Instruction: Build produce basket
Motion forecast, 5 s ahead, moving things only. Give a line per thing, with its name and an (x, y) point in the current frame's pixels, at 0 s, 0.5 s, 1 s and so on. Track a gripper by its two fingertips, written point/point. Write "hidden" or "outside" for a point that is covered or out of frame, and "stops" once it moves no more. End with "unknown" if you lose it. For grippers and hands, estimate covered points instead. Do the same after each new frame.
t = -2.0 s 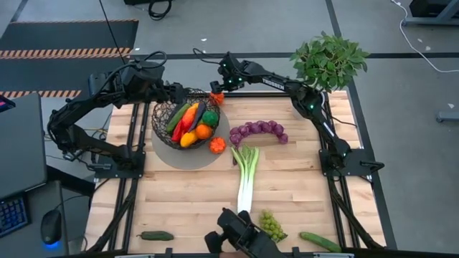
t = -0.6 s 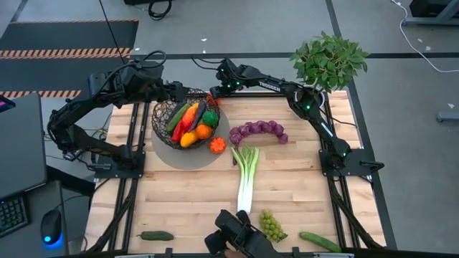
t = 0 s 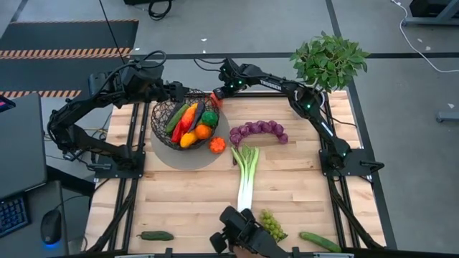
small orange pumpkin: (216, 99) (218, 101) (230, 103) (238, 104) (243, 104) (243, 104) (243, 104) (242, 103) (237, 97) (225, 92) (210, 95)
robot's right gripper: (222, 97)/(222, 97) (220, 94)/(224, 93) (219, 98)/(227, 97) (230, 102)/(238, 98) (241, 99)/(249, 93) (241, 106)/(251, 99) (237, 108)/(248, 100) (239, 111)/(248, 105) (237, 111)/(245, 105) (223, 97)/(231, 92) (199, 105)/(207, 98)

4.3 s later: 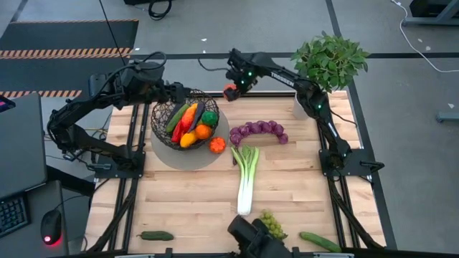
small orange pumpkin: (230, 90) (216, 94) (202, 97) (191, 100) (192, 100) (192, 100) (192, 100) (190, 97) stops
robot's left gripper: (176, 88)/(191, 90) (181, 85)/(195, 87) (186, 86)/(199, 88) (187, 86)/(200, 89) (187, 87)/(201, 91) (187, 87)/(201, 91) (188, 87)/(201, 92) (189, 90)/(202, 97) (190, 94)/(203, 101) stops
robot's right gripper: (229, 102)/(238, 96) (208, 100)/(215, 93) (195, 99)/(204, 91) (200, 105)/(210, 95) (232, 116)/(238, 104) (245, 118)/(249, 105) (246, 126)/(248, 113) (249, 128)/(251, 115) (258, 138)/(260, 125) stops

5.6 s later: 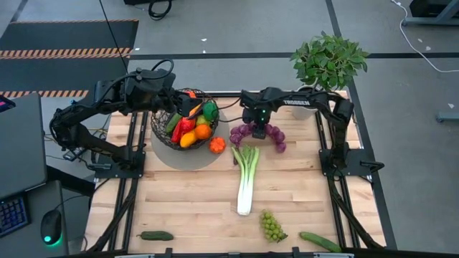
string of purple onions: (258, 133) (256, 121) (235, 102) (213, 100) (199, 102) (197, 114) (196, 119) (196, 119) (194, 119) (185, 118) (184, 117)
robot's right gripper: (257, 132)/(258, 126) (258, 121)/(260, 114) (237, 103)/(241, 98) (216, 102)/(220, 98) (199, 101)/(203, 97) (198, 98)/(205, 92) (199, 103)/(206, 97) (235, 122)/(242, 113) (216, 129)/(222, 120) (207, 116)/(214, 110) (224, 129)/(229, 121)

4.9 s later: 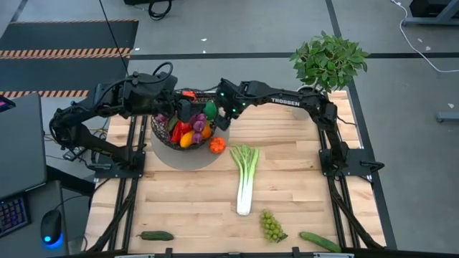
green grape bunch: (272, 226) (272, 226) (272, 226) (272, 226) (272, 226) (272, 226) (272, 226) (272, 226) (271, 226) (262, 226) (259, 224)
robot's left gripper: (195, 99)/(206, 106) (192, 102)/(204, 110) (187, 105)/(198, 116) (199, 109)/(210, 122) (219, 131)/(223, 148) (223, 148)/(230, 164) (227, 172)/(237, 186) (223, 197)/(230, 214) (220, 205)/(227, 223) (225, 204)/(234, 219) (226, 202)/(235, 218)
robot's right gripper: (218, 125)/(224, 118) (232, 127)/(237, 118) (246, 133)/(251, 123) (270, 143)/(278, 135) (276, 162)/(285, 156) (286, 186)/(294, 178) (283, 221)/(290, 211) (280, 246)/(286, 236) (274, 234)/(281, 224) (262, 233)/(267, 222) (255, 221)/(259, 215)

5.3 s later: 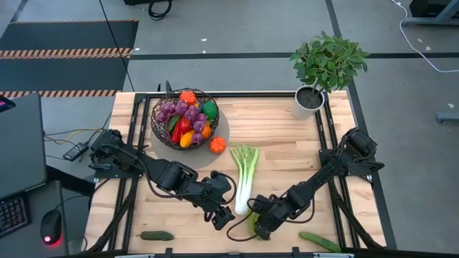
green grape bunch: (257, 224) (255, 222) (240, 192) (220, 152) (213, 122) (202, 117) (191, 119) (184, 127) (177, 135) stops
robot's left gripper: (226, 202)/(235, 218) (226, 200)/(236, 216) (209, 161)/(220, 174) (194, 140)/(208, 152) (185, 104)/(198, 116) (188, 99)/(200, 111) (186, 100)/(199, 109) (187, 100)/(200, 109) (187, 100)/(200, 108) (193, 94)/(205, 102) (206, 100)/(216, 114)
robot's right gripper: (257, 223)/(258, 221) (256, 220)/(256, 219) (243, 187)/(244, 186) (224, 152)/(224, 151) (220, 118)/(220, 118) (202, 116)/(203, 116) (189, 117)/(191, 115) (191, 120)/(196, 116) (221, 130)/(226, 124) (258, 157)/(264, 149) (285, 190)/(294, 183)

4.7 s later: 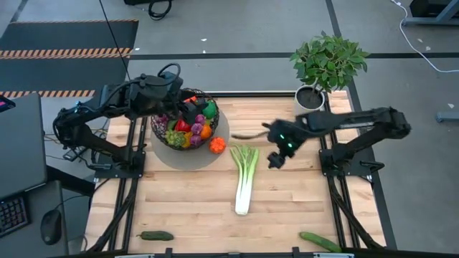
light green cucumber: (321, 241) (321, 241) (321, 241) (321, 241) (319, 240) hidden (261, 166) (249, 148) (242, 131) (237, 121) (236, 121)
robot's left gripper: (196, 94)/(209, 104) (214, 108)/(224, 122) (227, 138)/(239, 149) (230, 155)/(243, 164) (230, 156)/(243, 166) (225, 142)/(238, 152) (209, 108)/(220, 118) (194, 85)/(205, 96) (202, 70)/(212, 79) (225, 83)/(235, 92) (236, 96)/(246, 107)
robot's right gripper: (269, 167)/(276, 160) (290, 209)/(300, 202) (310, 239)/(316, 227) (320, 246)/(324, 234) (312, 238)/(314, 233) (300, 217)/(302, 213) (270, 181)/(273, 177) (245, 144)/(247, 141) (238, 127)/(240, 124) (235, 116)/(236, 114) (235, 115)/(235, 113)

